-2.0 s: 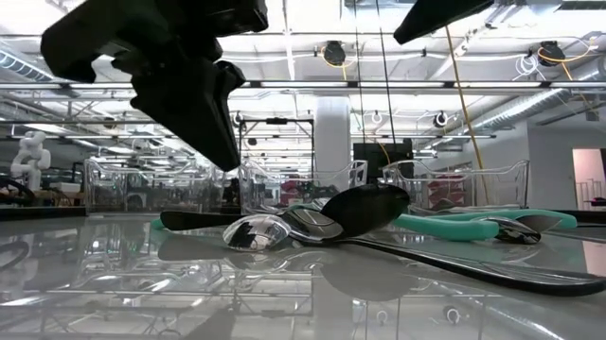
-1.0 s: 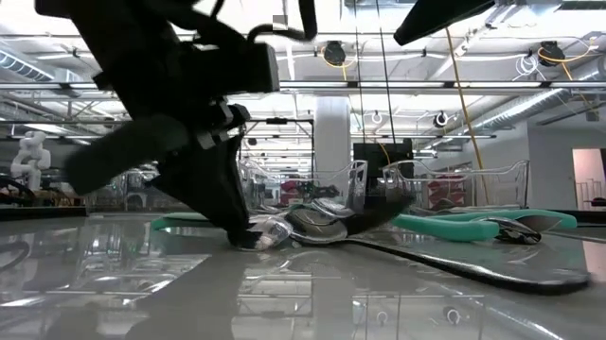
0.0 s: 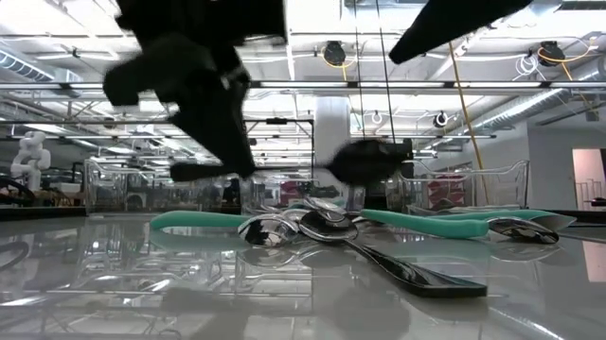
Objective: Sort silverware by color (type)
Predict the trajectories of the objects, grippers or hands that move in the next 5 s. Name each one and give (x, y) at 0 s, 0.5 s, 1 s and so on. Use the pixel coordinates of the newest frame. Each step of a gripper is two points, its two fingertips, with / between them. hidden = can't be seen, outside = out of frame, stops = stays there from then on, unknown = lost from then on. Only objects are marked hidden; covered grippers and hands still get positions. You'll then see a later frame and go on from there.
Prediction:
black spoon: (303, 167) (279, 120) (254, 72) (250, 50) (244, 18) hidden hidden hidden hidden (315, 16) (307, 53)
robot's left gripper: (248, 173)/(248, 173) (215, 72)/(215, 72) (217, 55)/(217, 55) (241, 98)/(241, 98) (270, 3)/(270, 3) outside outside outside outside (250, 2)/outside (253, 14)/(251, 13)
robot's right gripper: (394, 60)/(393, 60) (381, 44)/(382, 46) (304, 106)/(309, 105) (254, 116)/(261, 119) (260, 56)/(268, 63) outside outside outside outside (313, 22)/(313, 23) (316, 105)/(316, 105)

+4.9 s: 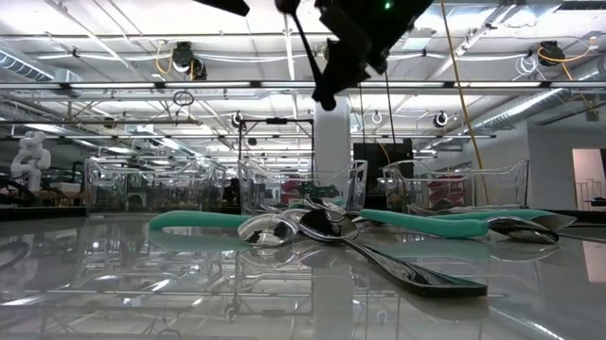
black spoon: (307, 49) (310, 67) (315, 81) (319, 88) (318, 92) (316, 96) (314, 100) (303, 90) (239, 95) (197, 108) (187, 107)
robot's left gripper: (251, 12)/(248, 11) (271, 35)/(269, 41) (305, 57)/(300, 80) (319, 70)/(307, 96) (313, 79)/(307, 90) (313, 82)/(309, 91) (309, 90)/(308, 92) (301, 86)/(300, 87) (238, 96)/(238, 98) (188, 110)/(188, 111) (182, 117)/(182, 118)
robot's right gripper: (316, 100)/(316, 100) (323, 121)/(323, 121) (330, 129)/(330, 129) (337, 133)/(337, 133) (339, 130)/(339, 131) (343, 132)/(343, 132) (345, 133)/(345, 133) (346, 130)/(346, 133) (375, 93)/(377, 96) (378, 87)/(379, 90) (383, 76)/(382, 81)

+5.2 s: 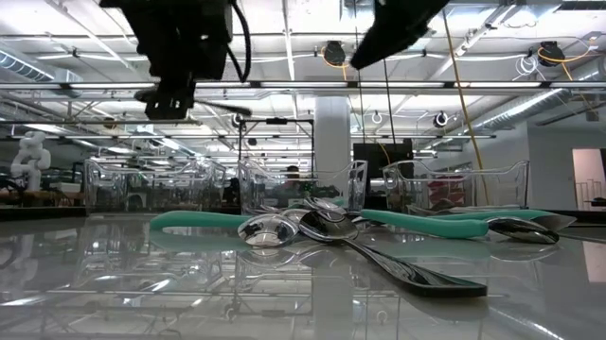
black spoon: (192, 102) (200, 80) (207, 59) (213, 42) (217, 48) (224, 66) (223, 74) (216, 49) (213, 34) stops
robot's left gripper: (194, 103)/(194, 104) (207, 45)/(207, 46) (207, 44)/(207, 46) (207, 44)/(207, 46) (206, 51)/(206, 55) (212, 52)/(213, 67) (215, 32)/(211, 35) (218, 36)/(212, 35) (220, 37)/(214, 36) (222, 40)/(216, 40) (222, 46)/(218, 47)
robot's right gripper: (349, 67)/(353, 70) (296, 17)/(300, 24) (278, 16)/(284, 22) (250, 33)/(255, 39) (249, 45)/(250, 45) (260, 58)/(260, 58) (257, 61)/(257, 61) (257, 33)/(257, 32) (256, 22)/(256, 21) stops

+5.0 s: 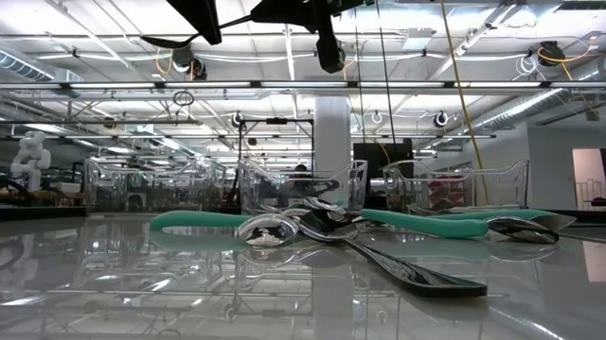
black spoon: (210, 30) (206, 35) (195, 56) (180, 89) (165, 125) (161, 157) (155, 181) (143, 199) (137, 206) stops
robot's left gripper: (222, 46)/(218, 47) (214, 50)/(213, 50) (204, 71)/(204, 71) (187, 113)/(187, 113) (168, 151)/(168, 151) (166, 170)/(166, 170) (162, 194)/(162, 194) (158, 192)/(157, 195) (173, 138)/(174, 142) (197, 94)/(199, 94) (225, 54)/(221, 53)
robot's right gripper: (254, 18)/(254, 18) (256, 24)/(254, 18) (300, 84)/(299, 65) (349, 131)/(345, 116) (368, 116)/(364, 102) (376, 78)/(373, 69) (378, 76)/(374, 67) (378, 76)/(374, 67) (378, 76)/(374, 67) (396, 91)/(392, 81) (400, 87)/(398, 88)

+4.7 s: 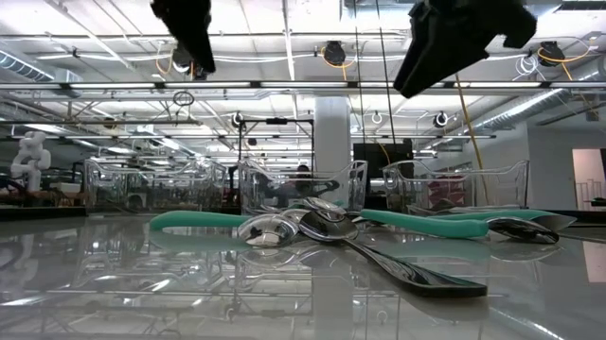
teal-handled spoon: (237, 221) (237, 221) (237, 221) (239, 221) (247, 219) (243, 213) (284, 157) (338, 89) (392, 21) (420, 6) (441, 9)
robot's left gripper: (216, 74)/(215, 73) (214, 77)/(207, 78) (238, 159)/(229, 168) (241, 209)/(233, 218) (247, 223)/(240, 229) (241, 222)/(238, 224) (287, 153)/(284, 155) (374, 87)/(374, 86) outside outside outside
robot's right gripper: (404, 97)/(397, 91) (400, 70)/(398, 77) (425, 58)/(418, 77) (470, 135)/(449, 137) (441, 132)/(423, 129) (415, 123)/(401, 121) (486, 81)/(461, 83) (480, 153)/(463, 148) (416, 91)/(405, 96) outside/(404, 9) (432, 4)/(417, 20)

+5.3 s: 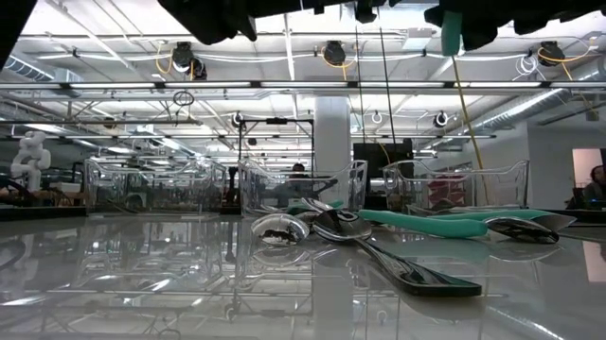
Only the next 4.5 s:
teal-handled spoon: (453, 13) (422, 13) (391, 13) (355, 21) (317, 75) (314, 128) (315, 147) (315, 157) (310, 177) (303, 208)
robot's left gripper: outside outside (341, 58)/(351, 53) (287, 138)/(291, 144) (267, 146)/(268, 152) (261, 142)/(260, 149) stops
robot's right gripper: (437, 5)/(425, 18) (446, 9)/(437, 16) (399, 20)/(397, 22) (341, 30)/(343, 31) (306, 99)/(308, 99) (318, 161)/(320, 161) (319, 167)/(321, 166) (320, 183)/(322, 182) stops

